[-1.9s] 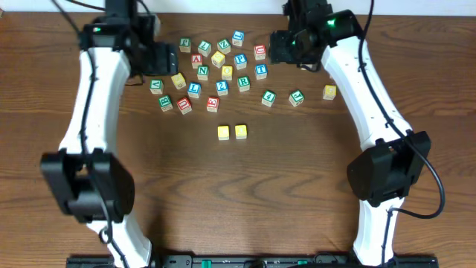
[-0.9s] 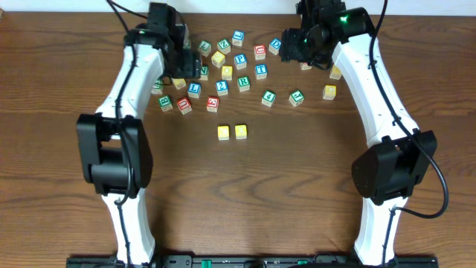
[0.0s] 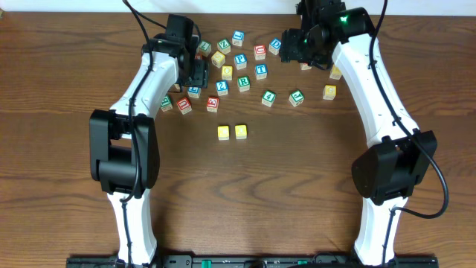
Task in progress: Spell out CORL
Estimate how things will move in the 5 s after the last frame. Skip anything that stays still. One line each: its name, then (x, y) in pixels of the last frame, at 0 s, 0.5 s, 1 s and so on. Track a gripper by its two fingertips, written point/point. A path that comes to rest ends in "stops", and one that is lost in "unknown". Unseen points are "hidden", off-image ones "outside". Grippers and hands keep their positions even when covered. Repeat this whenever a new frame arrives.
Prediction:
blue L letter block: (194, 90) (194, 90) (194, 90) hidden (250, 114) hidden hidden hidden hidden (256, 130) (256, 130)
robot's left gripper: (179, 75)/(202, 79) (188, 86)/(202, 89) (190, 87)/(198, 88) (188, 71)/(197, 72) (246, 108)/(256, 110) (260, 125)/(269, 126) (253, 126)/(262, 127) (252, 125)/(262, 125) (251, 125)/(262, 125) (237, 96)/(256, 96) (170, 99)/(190, 96)
robot's right gripper: (281, 53)/(303, 55) (281, 53)/(304, 55) (280, 53)/(304, 55) (286, 49)/(310, 50) (333, 43)/(357, 49) (333, 45)/(357, 51) (332, 45)/(357, 52) (332, 45)/(357, 52) (332, 45)/(357, 52) (332, 45)/(357, 52) (323, 48)/(349, 53)

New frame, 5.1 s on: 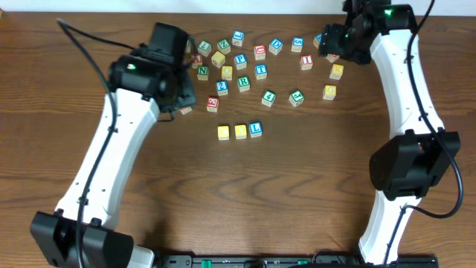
robot's left gripper: (161, 99)/(181, 95) (148, 97)/(169, 93) (148, 96)/(169, 93) (148, 96)/(169, 93) (148, 96)/(169, 93) (148, 96)/(169, 93) (148, 96)/(169, 93) (149, 86)/(170, 82) (151, 73)/(172, 69) (155, 75)/(175, 72) (155, 73)/(175, 70)
robot's right gripper: (319, 49)/(346, 54) (295, 54)/(323, 56) (285, 57)/(314, 59) (283, 57)/(312, 59) (283, 57)/(312, 59) (283, 57)/(312, 59) (283, 57)/(312, 59) (279, 58)/(308, 59) (279, 58)/(308, 59) (277, 57)/(306, 58) (265, 53)/(292, 52)

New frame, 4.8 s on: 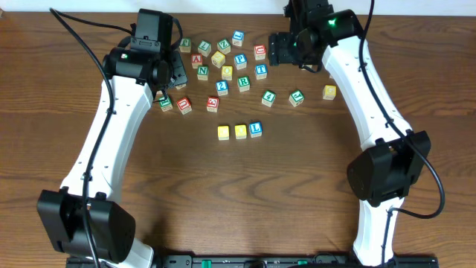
blue L letter block: (256, 130) (256, 130) (256, 130) (255, 130) (254, 131) (258, 130) (266, 128) (270, 128) (272, 128) (272, 128) (277, 129)
robot's left gripper: (155, 75)/(175, 71) (145, 72)/(165, 68) (122, 82)/(142, 76) stops
robot's right gripper: (269, 55)/(298, 55) (246, 53)/(269, 52) (244, 108)/(265, 105) (252, 123)/(271, 118) (249, 129)/(268, 124) (250, 130)/(266, 126) (262, 126)/(278, 123) (273, 121)/(289, 120) (279, 124)/(289, 123) (277, 126)/(288, 124) (285, 128)/(297, 127)

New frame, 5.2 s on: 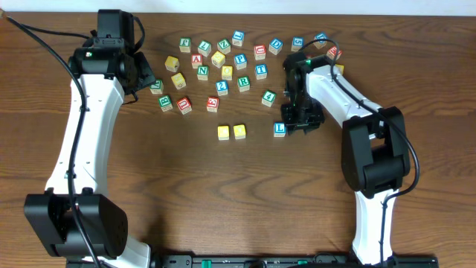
green R letter block: (244, 83) (244, 83) (244, 83) hidden hidden (258, 97) (260, 127) (256, 129) stops
robot's right gripper: (291, 133)/(304, 131) (272, 76)/(287, 75) (233, 81)/(249, 77) (239, 83)/(249, 81) (243, 84)/(249, 83) (259, 102)/(266, 101) (253, 125)/(260, 124) (250, 128)/(260, 127) (250, 128)/(261, 127) (250, 129)/(261, 127) (254, 129)/(263, 128)

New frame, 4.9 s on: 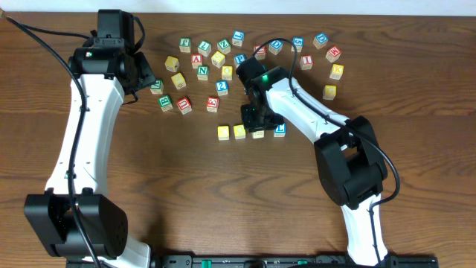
robot's right gripper: (253, 129)/(261, 128) (255, 129)/(266, 128) (252, 129)/(270, 127) (251, 130)/(273, 128) (252, 125)/(269, 123) (257, 135)/(273, 133) (266, 137)/(277, 135) (270, 138)/(282, 136) (269, 134)/(280, 132) (270, 137)/(277, 135) (269, 135)/(276, 134)

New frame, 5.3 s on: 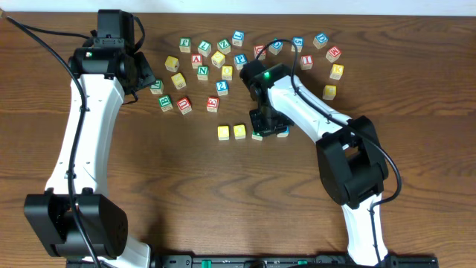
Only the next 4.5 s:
blue L letter block: (283, 130) (283, 130) (283, 130) (283, 130) (278, 130) (269, 131) (264, 132) (258, 133) stops
green R letter block: (257, 133) (255, 130) (255, 130) (255, 130) (255, 130) (254, 131) (250, 131) (247, 132) stops
robot's left gripper: (122, 82)/(142, 76) (122, 82)/(142, 76) (122, 82)/(142, 76) (122, 82)/(142, 76) (122, 82)/(142, 76) (122, 82)/(142, 76) (122, 82)/(142, 76) (124, 82)/(144, 76) (110, 79)/(132, 72) (90, 87)/(112, 78)
robot's right gripper: (268, 134)/(274, 133) (264, 130)/(271, 129) (275, 120)/(282, 119) (303, 123)/(309, 123) (287, 131)/(293, 131) (275, 131)/(281, 131) (271, 133)/(277, 132) (267, 131)/(273, 130) (241, 91)/(248, 90) (226, 113)/(232, 112)

